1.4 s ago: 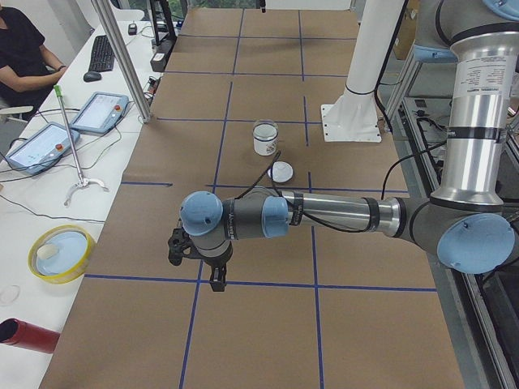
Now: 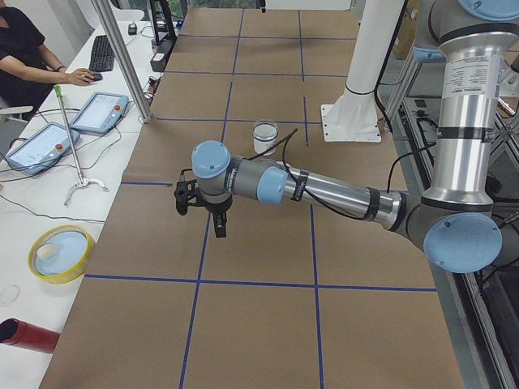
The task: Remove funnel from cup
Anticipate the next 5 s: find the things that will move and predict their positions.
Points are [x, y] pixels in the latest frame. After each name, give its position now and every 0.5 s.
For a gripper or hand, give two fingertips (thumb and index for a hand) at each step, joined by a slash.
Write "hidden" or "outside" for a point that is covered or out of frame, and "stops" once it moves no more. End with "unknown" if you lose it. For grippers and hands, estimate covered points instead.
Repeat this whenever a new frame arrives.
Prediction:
robot's left gripper: [222, 232]/[221, 205] [229, 176]/[221, 156] [243, 138]/[232, 122] [258, 126]/[245, 114] [266, 128]/[253, 118] [266, 129]/[255, 121] [264, 129]/[257, 124] stops

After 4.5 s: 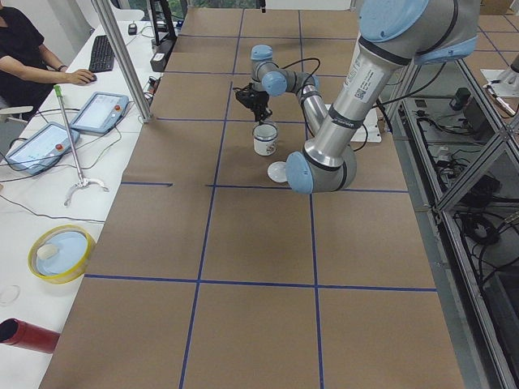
clear glass funnel: [265, 129] [265, 128] [265, 124] [254, 122] [227, 126] [203, 130] [202, 136] [202, 141] [202, 146] stops
robot's left gripper: [261, 126]/[257, 122] [261, 127]/[258, 125] [259, 125]/[259, 125] [248, 109]/[247, 108] [220, 103]/[219, 103] [192, 121]/[191, 120] [183, 127]/[183, 126] [189, 134]/[188, 133] [198, 140]/[193, 134] [215, 146]/[204, 130] [240, 159]/[229, 142]

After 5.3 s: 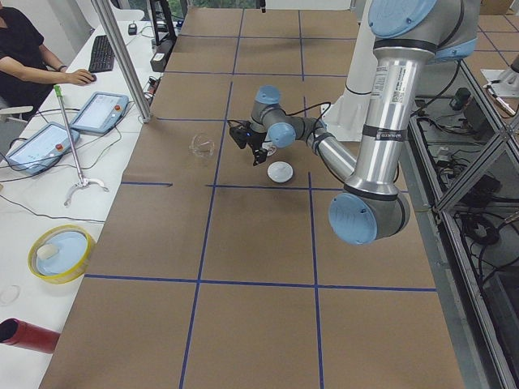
white round lid: [280, 172] [280, 172] [280, 172] [280, 172] [280, 172] [280, 172] [280, 172] [278, 162] [275, 147] [272, 133] [270, 128]
robot's left gripper: [253, 165]/[242, 149] [276, 166]/[264, 153] [284, 171]/[274, 160] [290, 172]/[279, 162] [287, 171]/[278, 162] [283, 173]/[274, 164] [283, 171]/[275, 164] [281, 169]/[276, 164] [282, 150]/[277, 145] [277, 130]/[272, 125] [272, 128]/[266, 124]

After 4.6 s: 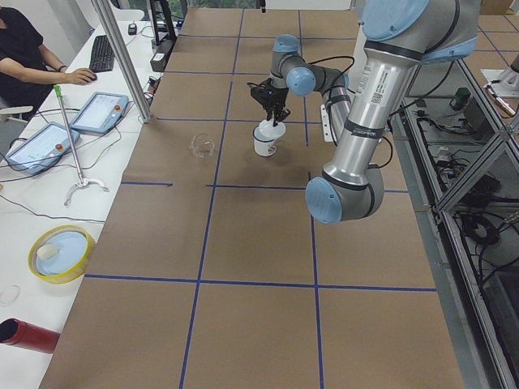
robot's left gripper: [275, 127]/[269, 122] [271, 128]/[266, 124] [268, 126]/[263, 123] [267, 127]/[262, 123] [267, 128]/[262, 124] [266, 129]/[261, 125] [269, 130]/[258, 120] [252, 132]/[244, 117] [222, 162]/[221, 144] [195, 221]/[202, 198] [212, 275]/[219, 246]

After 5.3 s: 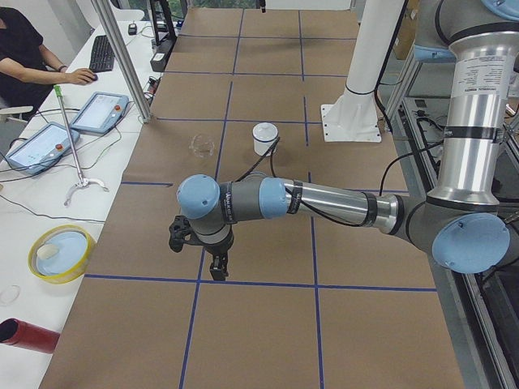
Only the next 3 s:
human hand on the right: [89, 72]/[97, 76] [89, 72]/[97, 76] [89, 72]/[97, 76] [90, 67]/[98, 70] [92, 54]/[100, 53] [91, 42]/[100, 39] [62, 45]/[69, 46]
robot's left gripper: [224, 275]/[229, 244] [227, 280]/[231, 250] [227, 283]/[232, 252] [225, 286]/[229, 255] [224, 289]/[228, 258] stops

